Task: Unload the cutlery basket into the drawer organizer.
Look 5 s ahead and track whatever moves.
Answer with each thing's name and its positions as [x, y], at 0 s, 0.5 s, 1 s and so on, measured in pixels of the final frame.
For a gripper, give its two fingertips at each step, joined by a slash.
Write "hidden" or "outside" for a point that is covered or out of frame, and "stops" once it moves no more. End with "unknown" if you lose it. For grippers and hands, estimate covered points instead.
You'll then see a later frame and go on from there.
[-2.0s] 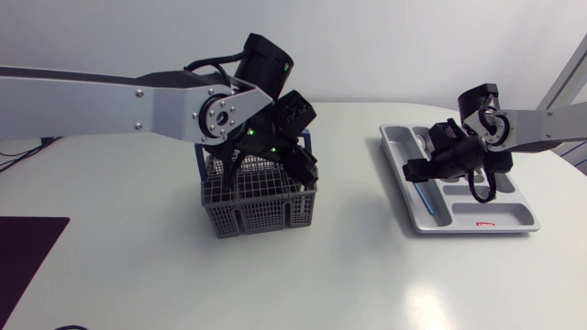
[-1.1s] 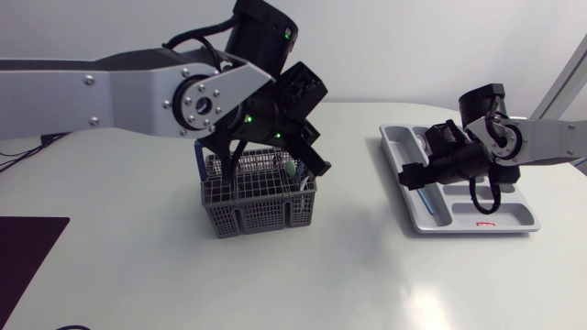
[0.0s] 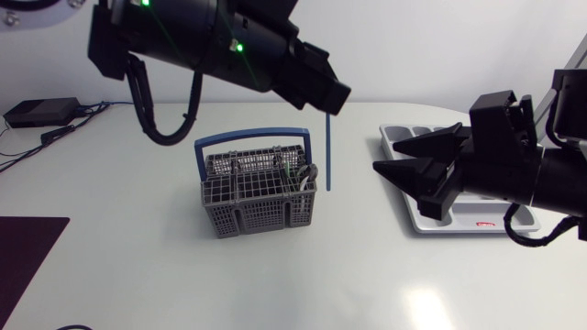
blue chopstick: [328, 141] [343, 169] [346, 174] [349, 179] [367, 181] [405, 178] [426, 170] [421, 175] [419, 183] [419, 187] [418, 190]
robot's left gripper: [337, 101]/[338, 102] [350, 129]/[350, 130] [355, 137]/[356, 137] [355, 138]/[355, 138] [328, 103]/[359, 109] [289, 88]/[329, 108] [301, 133]/[334, 164] [298, 160]/[326, 194] [295, 164]/[323, 198] [290, 165]/[317, 199] [297, 165]/[321, 200]
robot's right gripper: [370, 167]/[391, 148] [348, 194]/[365, 172] [341, 195]/[352, 181] [345, 191]/[346, 189] [352, 197]/[353, 196] [400, 191]/[401, 190] [423, 172]/[424, 172] [419, 183]/[420, 183] [418, 186]/[419, 186] [414, 176]/[437, 173] [418, 181]/[447, 177]

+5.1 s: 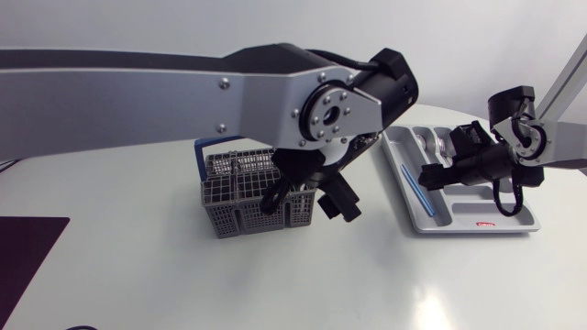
white plastic spoon: [302, 192] hidden hidden hidden hidden hidden [302, 181] [311, 175] [322, 167] [330, 181] [342, 196]
robot's left gripper: [299, 165]/[323, 200] [294, 174]/[310, 195] [292, 183]/[302, 196] [296, 180]/[304, 191] [301, 183]/[303, 185] [302, 183]/[302, 183] [302, 167]/[302, 167] [300, 153]/[300, 153] [310, 142]/[310, 142] [323, 161]/[323, 161] [332, 175]/[332, 175]
robot's right gripper: [417, 184]/[446, 180] [415, 184]/[445, 180] [415, 188]/[445, 183] [416, 186]/[446, 181] [416, 189]/[446, 183] [409, 190]/[438, 184] [391, 199]/[419, 187] [378, 199]/[406, 184] [364, 205]/[391, 179] [347, 215]/[373, 182] [332, 211]/[352, 185]

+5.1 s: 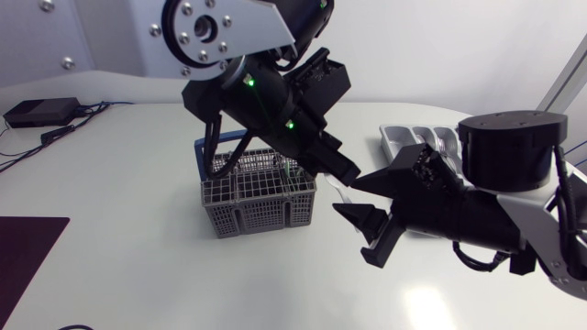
white plastic spoon: [344, 199] [345, 202] [346, 205] [381, 205] [431, 206] [468, 207] [481, 208] [484, 211] [485, 215] [486, 219] [487, 221]
robot's left gripper: [332, 177]/[332, 177] [335, 181]/[335, 181] [325, 168]/[344, 184] [295, 140]/[328, 159] [287, 147]/[320, 167] [287, 148]/[320, 168] [287, 147]/[320, 168] [289, 148]/[323, 170] [287, 148]/[321, 171] [277, 154]/[309, 178] [275, 160]/[308, 185]
robot's right gripper: [332, 208]/[350, 185] [332, 199]/[338, 191] [336, 205]/[336, 204] [365, 212]/[365, 212] [422, 220]/[423, 220] [463, 212]/[463, 212] [474, 209]/[474, 209] [478, 213]/[478, 209] [478, 215]/[486, 193] [455, 212]/[468, 186] [390, 191]/[409, 170]

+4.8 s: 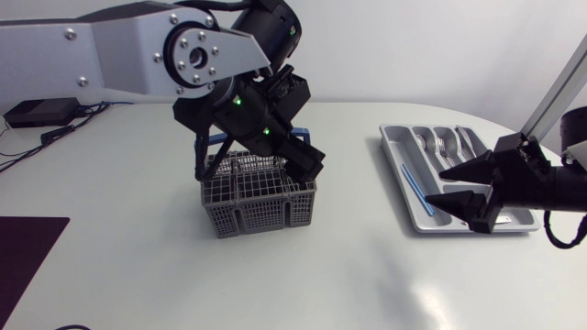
metal teaspoon: hidden [306, 184] [306, 184] [306, 184] [306, 184] [305, 178] [311, 157] [358, 133] [460, 183] [490, 205] [491, 219]
robot's left gripper: [278, 157]/[311, 181] [268, 158]/[301, 182] [260, 161]/[292, 186] [256, 157]/[288, 182] [256, 158]/[287, 183] [255, 157]/[287, 182] [255, 158]/[287, 182] [254, 158]/[286, 183] [256, 159]/[287, 183] stops
robot's right gripper: [422, 201]/[437, 177] [352, 182]/[372, 169] [321, 167]/[340, 162] [310, 171]/[320, 169] [308, 177]/[312, 176] [309, 175]/[310, 175] [316, 145]/[316, 145] [360, 123]/[360, 123] [455, 180]/[455, 180] [485, 197]/[485, 197] [480, 208]/[487, 204]

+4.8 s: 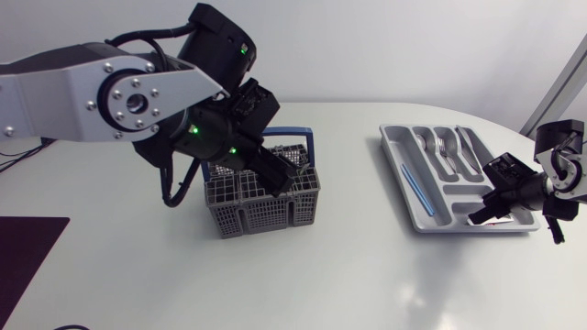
robot's left gripper: [259, 160]/[291, 186] [259, 160]/[291, 186] [261, 157]/[292, 183] [295, 157]/[322, 193] [300, 150]/[322, 187] [301, 156]/[317, 183] [303, 163]/[313, 182] [300, 163]/[309, 177] [299, 168]/[305, 177] [299, 169]/[302, 173] [301, 168]/[301, 169]
robot's right gripper: [484, 206]/[484, 206] [471, 201]/[492, 191] [417, 174]/[440, 165] [409, 183]/[431, 174] [412, 193]/[434, 185] [415, 194]/[437, 185] [419, 193]/[441, 185] [421, 193]/[443, 185] [423, 195]/[445, 187] [423, 196]/[445, 188] [413, 193]/[432, 185]

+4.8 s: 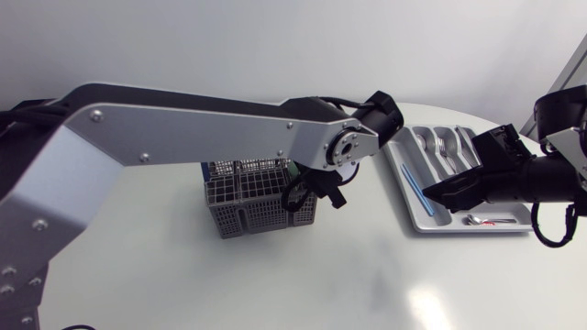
metal teaspoon: hidden hidden hidden hidden hidden [333, 150] [345, 168] [349, 179] [350, 183] [351, 187] [352, 191]
robot's left gripper: [301, 168]/[302, 169] [301, 168]/[301, 168] [302, 156]/[302, 156] [303, 144]/[303, 144] [303, 129]/[303, 129] [317, 116]/[317, 116] [333, 147]/[333, 147] [335, 160]/[336, 160] [337, 164]/[337, 164] [336, 164]/[336, 164] [326, 153]/[348, 169]
robot's right gripper: [421, 195]/[441, 187] [399, 206]/[417, 195] [376, 210]/[392, 196] [370, 209]/[387, 195] [366, 216]/[383, 200] [358, 205]/[379, 179] [344, 197]/[370, 170] [339, 184]/[359, 165] [338, 182]/[349, 171] [343, 175]/[344, 174] [339, 185]/[340, 185]

